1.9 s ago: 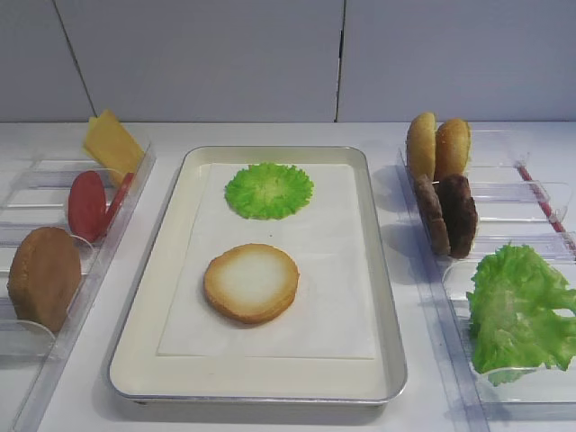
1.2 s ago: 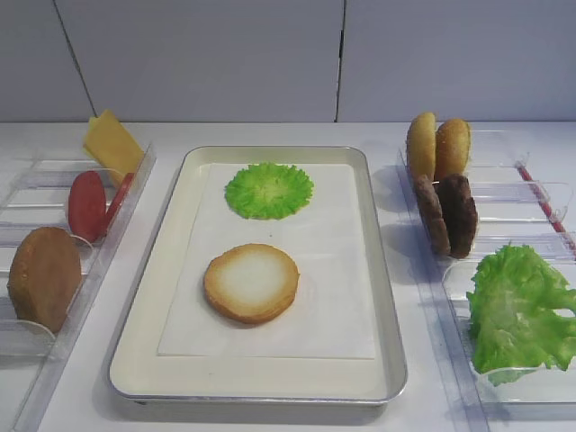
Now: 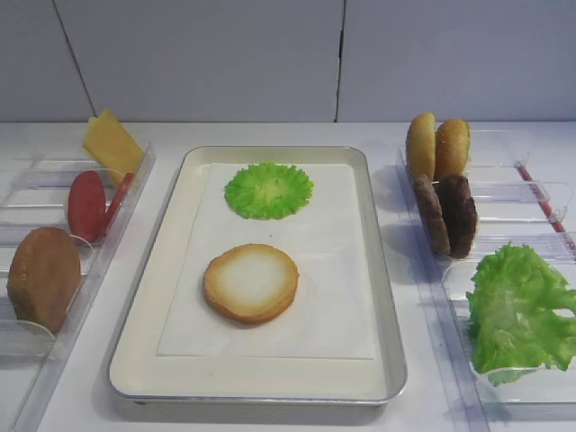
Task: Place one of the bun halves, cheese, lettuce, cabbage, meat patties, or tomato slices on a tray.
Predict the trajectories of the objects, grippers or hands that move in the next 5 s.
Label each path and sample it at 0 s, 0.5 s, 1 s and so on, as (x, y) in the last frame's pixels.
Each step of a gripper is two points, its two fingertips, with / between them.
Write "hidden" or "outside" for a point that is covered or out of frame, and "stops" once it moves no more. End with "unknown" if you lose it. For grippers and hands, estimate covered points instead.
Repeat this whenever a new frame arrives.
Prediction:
red tomato slice: (116, 205) (116, 205) (116, 205) (116, 205) (116, 205) (116, 205) (116, 205) (110, 205) (112, 188) (117, 165) (130, 138)
robot's left gripper: outside outside outside outside (32, 162)/(76, 164) (92, 179)/(130, 183) (102, 195)/(137, 200) (112, 199)/(130, 202) (110, 197)/(113, 198) (110, 160)/(113, 161) (121, 116)/(125, 116)

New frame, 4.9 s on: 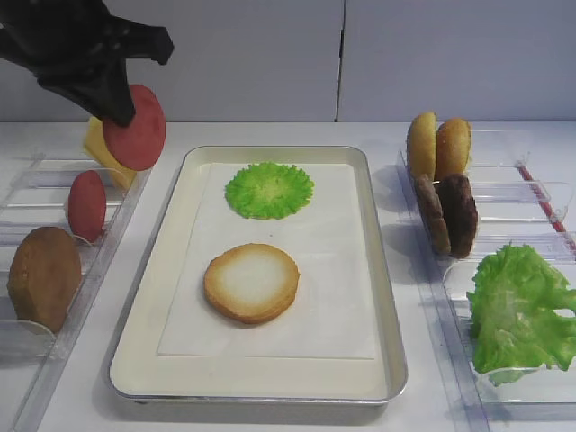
red tomato slice: (134, 128) (130, 196) (209, 280) (257, 273) (259, 272) (260, 271) (261, 269) (259, 263) (261, 265) (258, 260) (261, 270)
robot's left gripper: (126, 121)/(130, 121) (103, 198)/(106, 198) (202, 273)/(205, 272) (251, 268)/(253, 267) (248, 246)/(251, 244) (245, 264)/(248, 263) (246, 270)/(248, 268) (245, 260)/(248, 258) (246, 264)/(248, 262) (244, 260)/(246, 258) (245, 274)/(247, 272)

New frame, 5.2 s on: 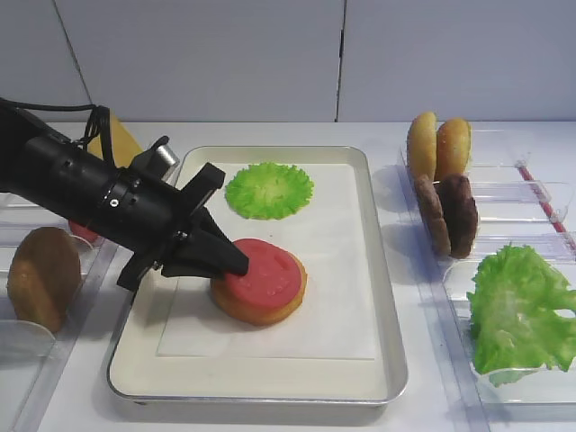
robot's left gripper: (245, 274)/(247, 272) (241, 279)/(251, 269) (236, 283)/(247, 271) (224, 293)/(244, 273) (226, 280)/(246, 260) (218, 289)/(240, 270) (214, 281)/(237, 262) (192, 247)/(218, 230) (130, 232)/(162, 226) (50, 257)/(87, 262) outside/(1, 298)

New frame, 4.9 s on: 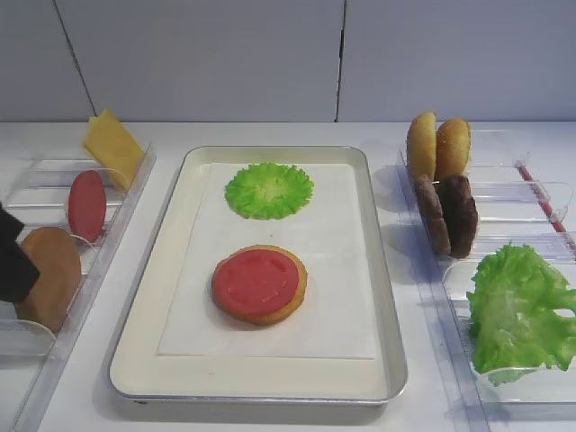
robot's left gripper: outside/(24, 290) outside outside stops

